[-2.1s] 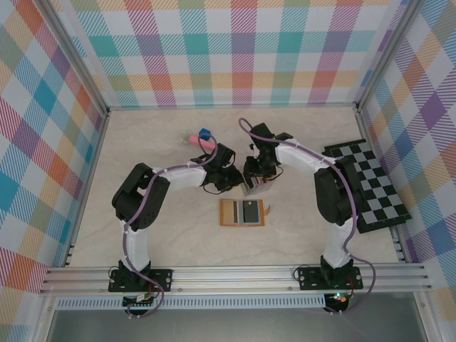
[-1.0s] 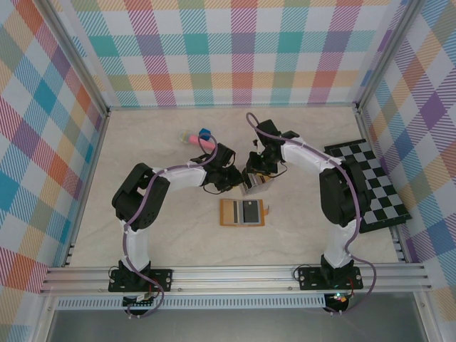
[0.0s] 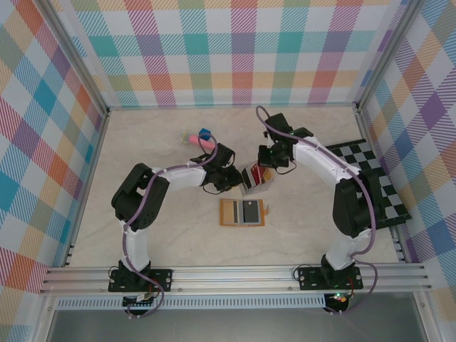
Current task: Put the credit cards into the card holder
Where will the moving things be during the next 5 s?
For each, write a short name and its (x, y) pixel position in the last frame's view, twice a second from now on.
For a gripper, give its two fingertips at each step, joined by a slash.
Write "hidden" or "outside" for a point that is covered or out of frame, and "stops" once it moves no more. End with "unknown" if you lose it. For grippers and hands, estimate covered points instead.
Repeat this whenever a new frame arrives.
red credit card: (258, 172) (257, 171) (256, 170) (256, 171) (259, 176) (262, 186) (262, 208) stops
robot's left gripper: (237, 184)/(240, 182) (231, 182)/(239, 178) (244, 177)/(252, 169) (254, 165)/(254, 164) (256, 165)/(256, 165) (233, 179)/(241, 174) (215, 208)/(227, 204) (218, 215)/(225, 212) stops
robot's right gripper: (263, 163)/(263, 163) (270, 174)/(270, 174) (261, 175)/(261, 175) (259, 170)/(261, 172) (261, 169)/(263, 170) (263, 185)/(263, 185) (263, 204)/(263, 204) stops

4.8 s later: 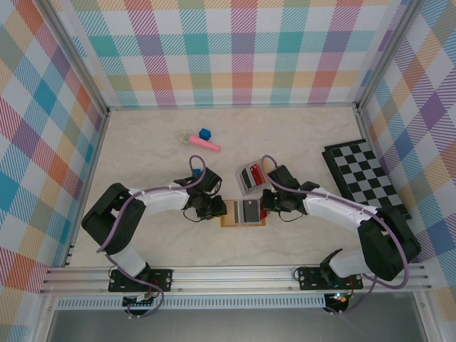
red credit card: (264, 208) (259, 203) (254, 201) (249, 202) (256, 199) (252, 196) (245, 205) (243, 209) (242, 210) (240, 211) (236, 209)
robot's left gripper: (221, 215)/(224, 214) (221, 215)/(224, 214) (220, 215)/(225, 214) (220, 213)/(225, 211) (210, 209)/(218, 207) (211, 209)/(222, 206) (214, 212)/(223, 210) (217, 212)/(223, 210) stops
robot's right gripper: (264, 203)/(264, 204) (261, 198)/(262, 198) (253, 197)/(254, 197) (248, 198)/(248, 198) (250, 196)/(251, 196) (256, 189)/(257, 190) (245, 203)/(245, 203) (245, 206)/(246, 206) (244, 207)/(244, 207) (243, 209)/(243, 209) (235, 206)/(236, 207)

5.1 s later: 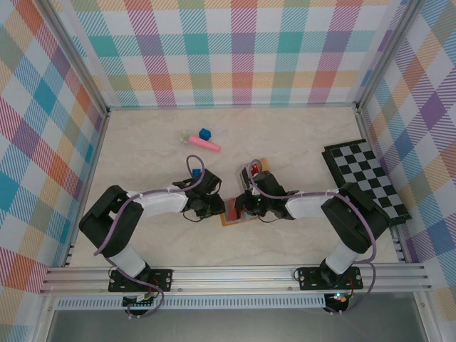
robot's left gripper: (218, 212)/(222, 211) (218, 212)/(222, 211) (218, 212)/(221, 211) (218, 212)/(220, 212) (218, 212)/(220, 211) (218, 212)/(220, 211) (218, 212)/(220, 211) (218, 212)/(220, 211) (216, 210)/(220, 209) (213, 204)/(219, 203) (213, 198)/(222, 196)
robot's right gripper: (234, 206)/(236, 207) (238, 207)/(245, 208) (235, 205)/(242, 206) (232, 205)/(241, 206) (231, 206)/(237, 206) (232, 202)/(242, 202) (233, 204)/(239, 204) (231, 204)/(236, 204) (242, 196)/(248, 196) (253, 211)/(257, 212) (247, 186)/(257, 186)

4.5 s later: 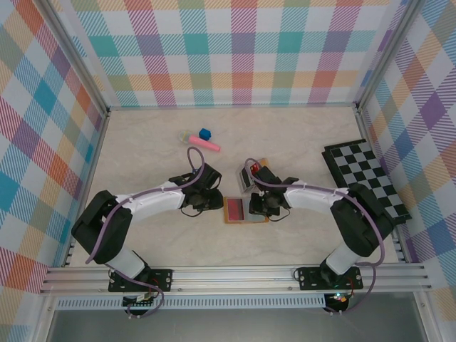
black credit card: (247, 178) (247, 178) (247, 178) (247, 178) (248, 178) (250, 177) (253, 174) (255, 171) (255, 169) (251, 169) (244, 187)
robot's left gripper: (213, 204)/(219, 203) (213, 198)/(222, 195) (214, 191)/(223, 186) (212, 192)/(222, 187) (212, 192)/(221, 187) (211, 192)/(221, 188) (212, 192)/(221, 188) (225, 184)/(234, 176) (243, 171)/(247, 165) (247, 164)/(248, 164) (236, 189)/(236, 189)
robot's right gripper: (252, 211)/(257, 212) (247, 185)/(257, 185) (246, 178)/(255, 176) (246, 176)/(254, 173) (250, 174)/(254, 172) (252, 172)/(253, 172) (252, 170)/(252, 170) (263, 167)/(263, 167) (262, 166)/(262, 166) (261, 164)/(261, 164) (254, 201)/(258, 202)

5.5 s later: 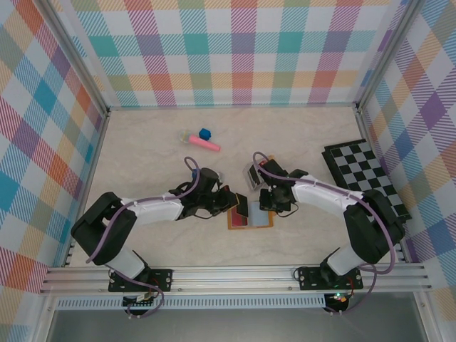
black credit card: (242, 205) (244, 208) (245, 211) (247, 212) (247, 212) (248, 212) (252, 213) (251, 214) (252, 214) stops
robot's left gripper: (238, 203)/(238, 203) (240, 207)/(240, 207) (242, 208)/(242, 208) (243, 211)/(243, 211) (245, 209)/(245, 209) (241, 211)/(241, 211) (248, 212)/(248, 212) (244, 213)/(246, 213) (248, 211)/(248, 211) (252, 212)/(253, 212) (240, 212)/(248, 209)

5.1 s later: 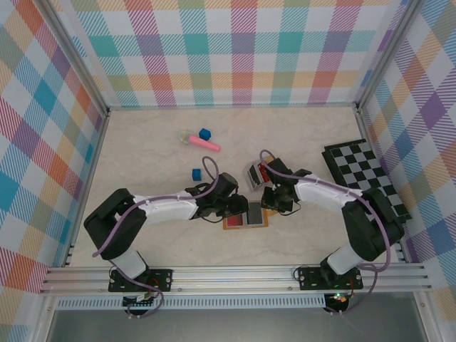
robot's left gripper: (238, 210)/(246, 208) (228, 185)/(238, 181) (223, 189)/(232, 183) stops
robot's right gripper: (265, 206)/(272, 208) (260, 174)/(269, 174) (254, 173)/(263, 171) (255, 175)/(263, 172) (258, 173)/(263, 170) (260, 170)/(263, 169) (256, 174)/(263, 170) (260, 172)/(266, 169) (263, 170)/(266, 169) (263, 168)/(264, 168) (261, 172)/(264, 171)

